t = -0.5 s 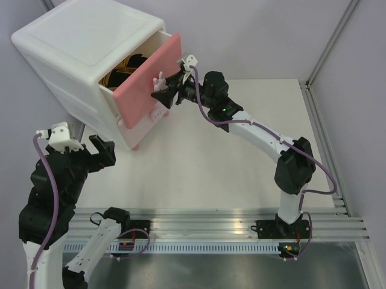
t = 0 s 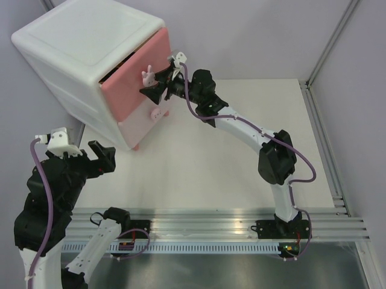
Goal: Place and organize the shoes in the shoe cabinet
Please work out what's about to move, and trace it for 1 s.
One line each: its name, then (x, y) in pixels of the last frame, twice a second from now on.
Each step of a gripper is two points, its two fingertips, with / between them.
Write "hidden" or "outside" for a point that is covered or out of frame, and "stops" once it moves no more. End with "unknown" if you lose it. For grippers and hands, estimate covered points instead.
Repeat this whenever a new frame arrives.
robot's right gripper: (140, 91)/(150, 78) (137, 89)/(147, 77) (155, 100)/(169, 88)

